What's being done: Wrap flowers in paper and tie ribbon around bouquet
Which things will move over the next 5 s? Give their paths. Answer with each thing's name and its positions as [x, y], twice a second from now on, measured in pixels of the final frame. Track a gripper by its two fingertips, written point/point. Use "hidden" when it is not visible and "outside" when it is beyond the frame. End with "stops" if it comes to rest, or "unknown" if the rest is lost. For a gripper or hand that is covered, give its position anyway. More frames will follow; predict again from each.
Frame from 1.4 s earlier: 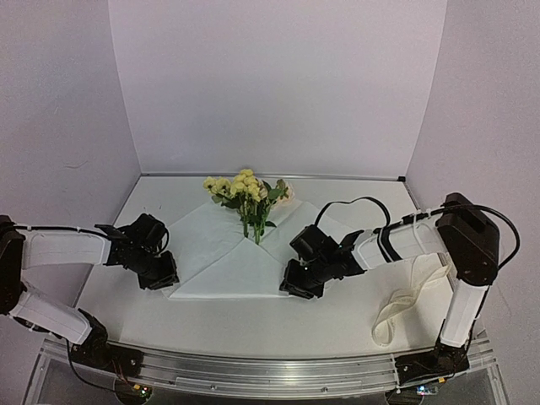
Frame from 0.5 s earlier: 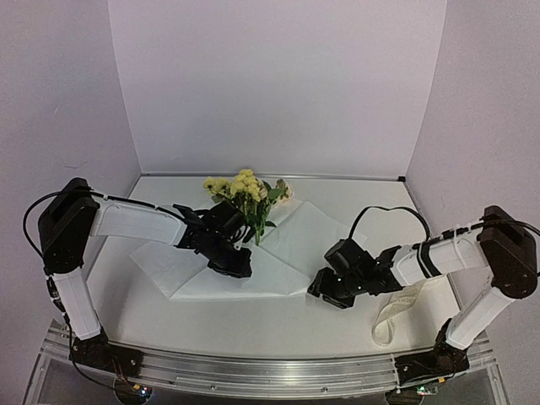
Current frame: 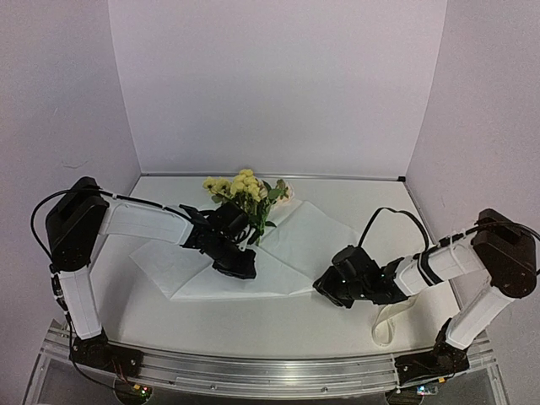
white wrapping paper: [247, 251] [249, 253] [251, 254] [253, 255] [254, 258] [255, 259] [254, 260] [248, 262] [237, 261] stops
bunch of yellow and pink flowers: [250, 202] [251, 204] [252, 205] [253, 206] [255, 209] [256, 210] [258, 211] [260, 212] stops
left gripper: [256, 276]/[251, 278] [268, 283]/[263, 285] [280, 289]/[275, 292] [290, 296]/[284, 299] [293, 301]/[281, 306] [288, 304]/[275, 309] [256, 304]/[248, 307] [238, 304]/[233, 307] [241, 305]/[235, 307] [241, 304]/[235, 307] [235, 288]/[230, 291]
right gripper: [313, 285]/[319, 292] [318, 284]/[323, 290] [322, 282]/[326, 288] [326, 281]/[330, 286] [330, 282]/[333, 288] [332, 284]/[336, 290] [336, 285]/[339, 291] [328, 283]/[331, 290] [301, 279]/[306, 285] [266, 281]/[268, 284] [255, 286]/[260, 289]

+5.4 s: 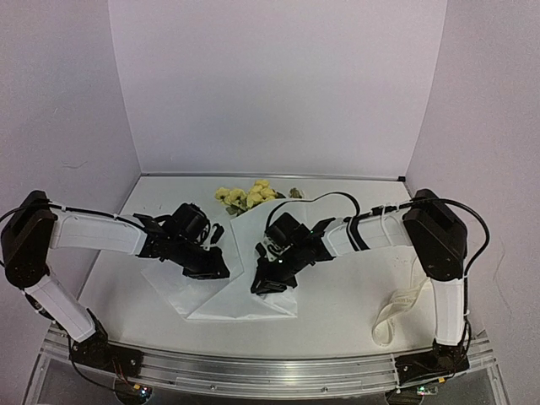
left gripper: [229, 274]/[225, 278] [202, 286]/[197, 291] [201, 314]/[192, 321] [202, 317]/[190, 325] [196, 314]/[187, 320] [189, 309]/[186, 312] stops
right gripper: [251, 290]/[256, 294] [250, 291]/[256, 294] [251, 296]/[256, 300] [251, 298]/[256, 301] [250, 297]/[255, 301] [248, 296]/[253, 300] [248, 297]/[253, 300] [250, 298]/[255, 301] [249, 302]/[254, 305] [243, 309]/[248, 312] [240, 312]/[245, 315]

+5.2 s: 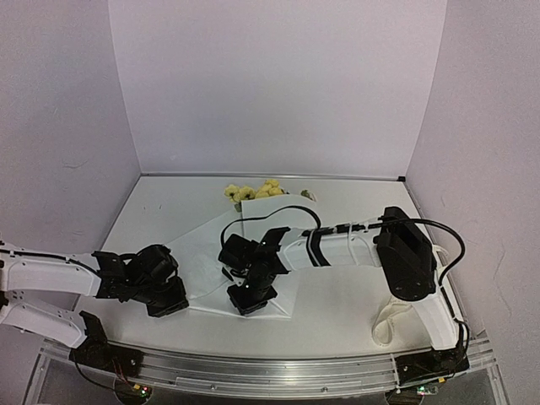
white wrapping paper: [239, 257] [250, 254] [257, 253] [255, 253] [258, 252] [265, 249] [271, 248] [273, 252] stops
left gripper: [189, 304]/[186, 307] [201, 284]/[199, 288] [220, 277]/[219, 281] [216, 276]/[215, 279] [229, 276]/[228, 279] [256, 276]/[255, 280] [279, 278]/[277, 282] [287, 284]/[285, 289] [293, 285]/[290, 289] [294, 286]/[292, 290] [280, 275]/[278, 279]
right gripper: [240, 312]/[245, 316] [241, 313]/[247, 316] [242, 314]/[247, 318] [252, 307]/[257, 310] [262, 297]/[267, 300] [269, 292]/[273, 295] [279, 287]/[282, 290] [298, 280]/[303, 283] [310, 251]/[327, 259] [300, 242]/[309, 248] [298, 246]/[304, 250]

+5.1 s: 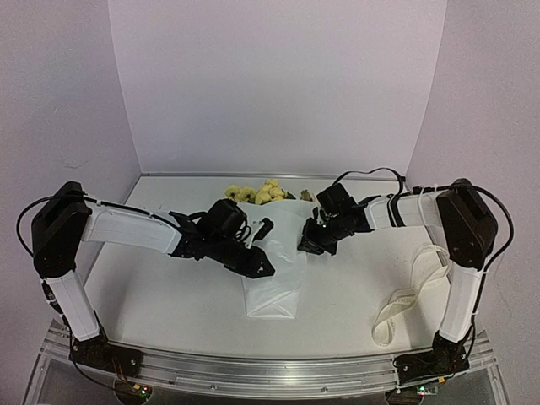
left gripper: [275, 271]/[273, 275] [266, 284]/[264, 288] [265, 287]/[263, 290] [265, 288]/[263, 291] [265, 288]/[262, 292] [262, 293]/[260, 297] [255, 313]/[252, 316] [256, 298]/[255, 303] [256, 295]/[255, 300] [252, 276]/[249, 280] [247, 256]/[244, 261]
right gripper: [297, 247]/[303, 251] [299, 246]/[305, 250] [291, 257]/[296, 262] [281, 270]/[285, 275] [277, 285]/[281, 289] [278, 296]/[282, 300] stops

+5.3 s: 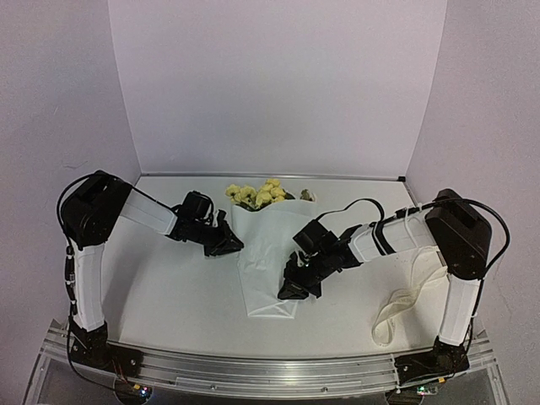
left gripper: [244, 245]/[240, 250] [239, 232]/[236, 237] [235, 219]/[232, 224] [244, 245]/[241, 250] [259, 290]/[256, 294] [260, 292]/[258, 296] [261, 291]/[258, 295] [262, 289]/[258, 294] [277, 290]/[273, 295] [292, 291]/[289, 296] [303, 290]/[299, 294]
right gripper: [278, 296]/[282, 300] [278, 296]/[282, 300] [278, 296]/[282, 300] [281, 295]/[286, 299] [287, 295]/[292, 298] [289, 294]/[294, 298] [291, 293]/[295, 297] [293, 293]/[297, 297] [320, 298]/[329, 302] [349, 304]/[363, 307] [371, 311]/[390, 313]

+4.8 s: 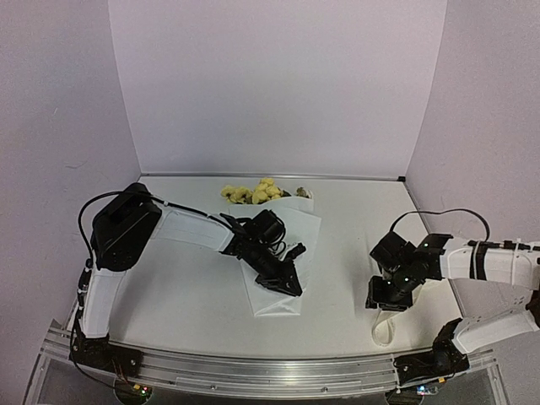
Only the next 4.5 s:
cream ribbon: [408, 296] [408, 296] [408, 296] [411, 295] [399, 284] [363, 280] [357, 279] stops
left gripper: [302, 292]/[299, 296] [305, 283]/[301, 287] [306, 275]/[303, 279] [306, 269]/[303, 273] [310, 254]/[307, 259] [310, 261]/[287, 276] [305, 258]/[293, 266] [300, 251]/[296, 255] stops
right gripper: [366, 307]/[384, 311] [378, 308]/[397, 311] [381, 304]/[395, 309] [382, 300]/[389, 304] [365, 267]/[368, 272] [313, 244]/[317, 248] [300, 244]/[305, 249] [318, 249]/[331, 261] [356, 269]/[375, 278] [357, 276]/[371, 284]

